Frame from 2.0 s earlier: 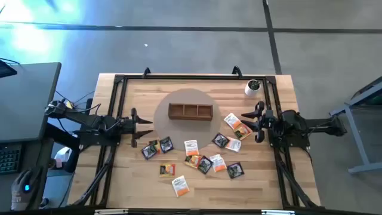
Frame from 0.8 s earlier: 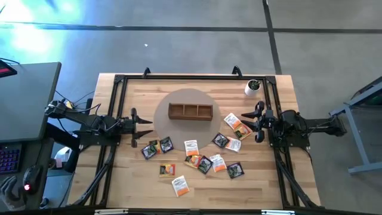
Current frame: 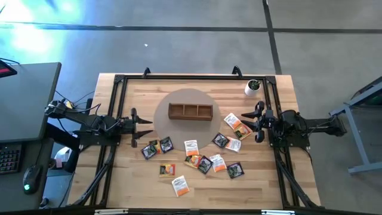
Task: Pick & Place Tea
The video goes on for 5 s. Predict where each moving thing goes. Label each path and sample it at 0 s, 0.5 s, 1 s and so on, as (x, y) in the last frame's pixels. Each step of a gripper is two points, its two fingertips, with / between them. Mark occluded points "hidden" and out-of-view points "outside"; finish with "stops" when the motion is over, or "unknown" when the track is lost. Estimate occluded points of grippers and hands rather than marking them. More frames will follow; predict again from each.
robot's left gripper: (153, 123)/(153, 131) (153, 123)/(153, 131) (153, 123)/(153, 131) (153, 123)/(153, 131) (151, 117)/(153, 124) (145, 105)/(149, 111) (140, 100)/(143, 107) (145, 100)/(149, 107) stops
robot's right gripper: (241, 120)/(241, 115) (241, 120)/(241, 115) (241, 120)/(241, 115) (243, 118)/(243, 113) (245, 113)/(246, 108) (246, 110)/(247, 105) (232, 108)/(234, 102) (229, 114)/(231, 110) (230, 118)/(232, 114) (231, 118)/(231, 117) (230, 114)/(230, 113)

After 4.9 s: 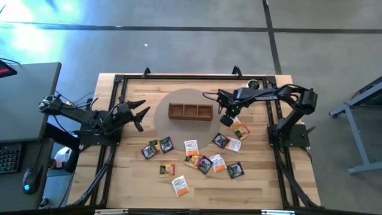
white and orange tea packet: (232, 121) (232, 121) (232, 121) (232, 121) (232, 121) hidden hidden hidden hidden (193, 109) (191, 110)
robot's right gripper: (230, 115)/(230, 114) (229, 116)/(230, 112) (228, 118)/(228, 112) (230, 122)/(230, 117) (229, 121)/(229, 120) (207, 96)/(207, 96) (203, 100)/(203, 100) (204, 101)/(204, 100) (203, 102)/(205, 99) (205, 103)/(207, 99) (198, 110)/(199, 106)

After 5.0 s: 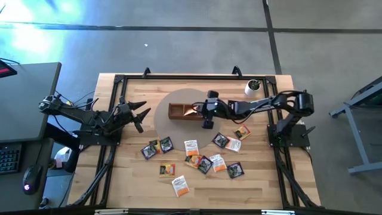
robot's right gripper: (198, 110)/(199, 106) (195, 110)/(195, 106) (194, 111)/(194, 108) (192, 107)/(192, 107) (195, 104)/(195, 104) (194, 102)/(194, 101) (193, 104)/(192, 100) (194, 103)/(193, 99) (196, 106)/(196, 102) (196, 104)/(196, 104) (199, 104)/(199, 103)

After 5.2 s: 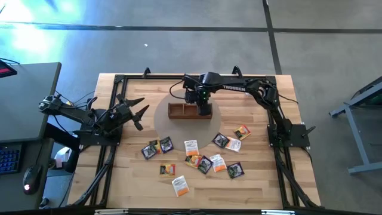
robot's right gripper: (199, 104)/(199, 104) (197, 105)/(197, 102) (193, 107)/(192, 103) (188, 115)/(187, 111) (192, 116)/(191, 111) (192, 114)/(191, 113) (191, 112)/(191, 111) (190, 103)/(190, 102) (189, 100)/(189, 97) (189, 104)/(189, 100) (187, 140)/(186, 136)

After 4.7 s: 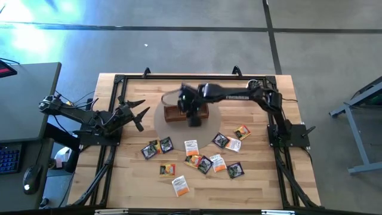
white and orange tea packet: (192, 148) (192, 148) (190, 148) hidden hidden hidden hidden (187, 112) hidden (187, 113) (187, 113)
robot's left gripper: (146, 101)/(150, 107) (147, 102)/(151, 108) (155, 116)/(156, 123) (167, 117)/(168, 125) (166, 115)/(168, 123) (165, 116)/(168, 123) (165, 117)/(167, 124) (165, 117)/(168, 124) (167, 127)/(168, 134) (173, 151)/(173, 157) (180, 177)/(179, 183)
robot's right gripper: (185, 117)/(185, 113) (187, 144)/(186, 139) (190, 146)/(189, 140) (189, 144)/(189, 144) (187, 136)/(187, 135) (183, 104)/(182, 104) (186, 106)/(186, 105) (184, 109)/(183, 108) (181, 112)/(180, 108) (184, 142)/(183, 139) (191, 172)/(190, 171)

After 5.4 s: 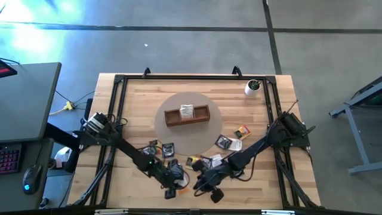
white and orange tea packet: (180, 185) (181, 180) (181, 179) (181, 179) (188, 170) (196, 157) hidden hidden hidden hidden (187, 113)
yellow and red tea packet: (194, 162) (194, 162) (194, 162) (194, 162) (196, 161) (201, 159) (202, 157) (204, 155) stops
robot's left gripper: (185, 180)/(184, 188) (184, 176)/(186, 183) (179, 173)/(182, 180) (180, 174)/(180, 175) (184, 167)/(184, 167) (191, 138)/(191, 138) (189, 106)/(189, 106) (189, 109)/(189, 109) (189, 112)/(191, 117) (186, 117)/(190, 123) (177, 132)/(181, 138)
robot's right gripper: (194, 188)/(194, 188) (197, 189)/(197, 189) (199, 191)/(199, 191) (199, 190)/(199, 190) (202, 187)/(202, 187) (212, 172)/(212, 172) (217, 179)/(217, 179) (216, 176)/(216, 176) (216, 176)/(216, 175) (216, 172)/(215, 169) (221, 158)/(221, 152)

